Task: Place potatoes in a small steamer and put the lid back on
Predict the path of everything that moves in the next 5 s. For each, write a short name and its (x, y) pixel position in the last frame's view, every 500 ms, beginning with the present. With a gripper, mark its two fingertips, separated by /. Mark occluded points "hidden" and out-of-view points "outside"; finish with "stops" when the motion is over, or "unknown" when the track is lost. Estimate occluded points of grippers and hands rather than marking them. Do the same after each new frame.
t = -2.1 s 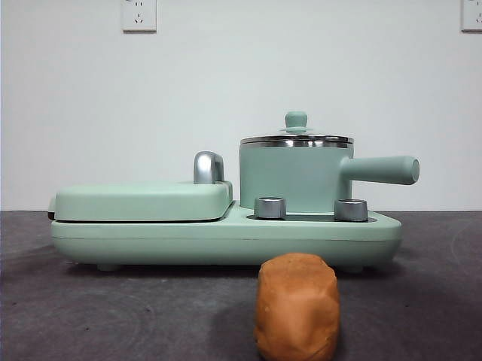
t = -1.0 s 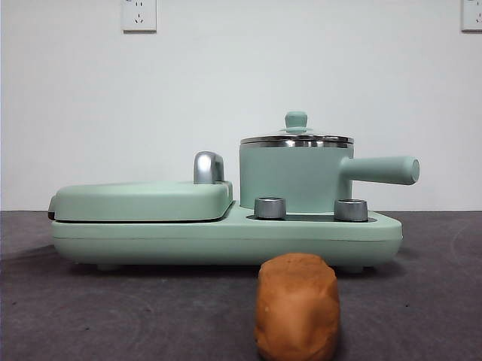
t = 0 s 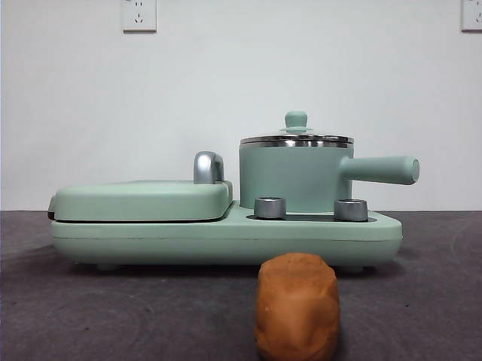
glass lid with green knob: (297, 132) (297, 132) (297, 132) (297, 132) (297, 132) (297, 132) (290, 91) (255, 39) (206, 35) (166, 34) (165, 34)
left gripper: outside (244, 64)/(285, 32) (274, 103)/(318, 88) (281, 116)/(325, 104) (282, 129)/(324, 121) (291, 129)/(311, 125) (285, 84)/(303, 80) (250, 27)/(269, 22) (202, 22)/(221, 18) (164, 21)/(182, 18) (163, 21)/(181, 18)
right gripper: outside outside outside outside outside outside outside outside (315, 96)/(405, 135) (261, 229)/(368, 241) (233, 300)/(339, 298)

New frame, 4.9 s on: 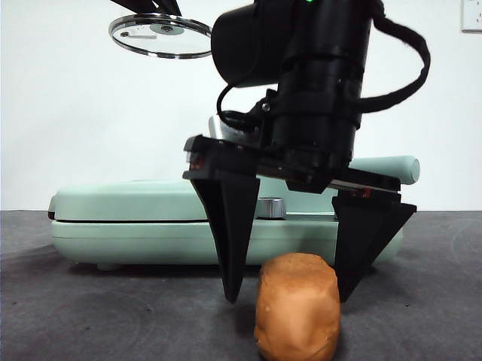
glass lid with green knob: (165, 34) (164, 34) (164, 35) (163, 35) (162, 35) (162, 37) (167, 54) (186, 59) (226, 61) (268, 83) (292, 95)
orange-brown potato: (297, 308) (289, 297) (270, 126) (297, 94) (296, 143) hidden hidden hidden hidden hidden hidden
left gripper: (163, 21)/(181, 18) (163, 21)/(181, 18) (162, 21)/(180, 18) (161, 22)/(179, 19) (160, 22)/(179, 20) (161, 24)/(179, 21) (165, 41)/(183, 38) (183, 46)/(201, 43) (223, 47)/(241, 43) (264, 70)/(282, 65) (288, 86)/(306, 81)
right gripper: (231, 302)/(342, 301) (245, 288)/(318, 280) (242, 128)/(294, 137) (278, 93)/(315, 105) (277, 142)/(311, 148) (272, 145)/(315, 150) (281, 89)/(325, 105) (320, 49)/(369, 64) (386, 10)/(444, 32) outside outside

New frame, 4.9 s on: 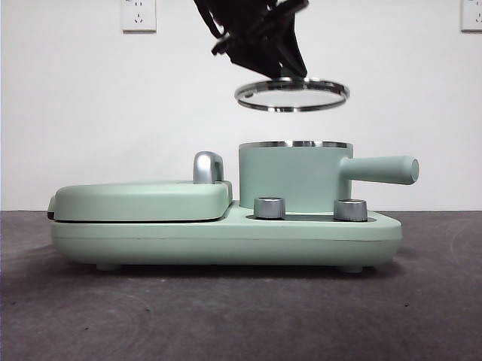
glass lid with green knob: (291, 91) (295, 106) (300, 116) (298, 123) (289, 129) (294, 128) (299, 129) stops
left gripper: (287, 81)/(305, 76) (290, 97)/(308, 93) (296, 109)/(314, 106) (294, 116)/(313, 113) (283, 124)/(301, 120) (288, 125)/(306, 121) (292, 125)/(310, 121) (291, 127)/(308, 123) (290, 127)/(307, 124) (288, 127)/(308, 124) (283, 129)/(312, 126)

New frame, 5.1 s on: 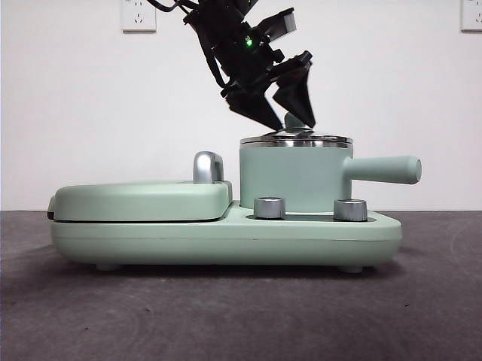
left gripper: (282, 129)/(313, 126) (203, 5)/(242, 0) outside outside outside outside outside outside outside outside outside

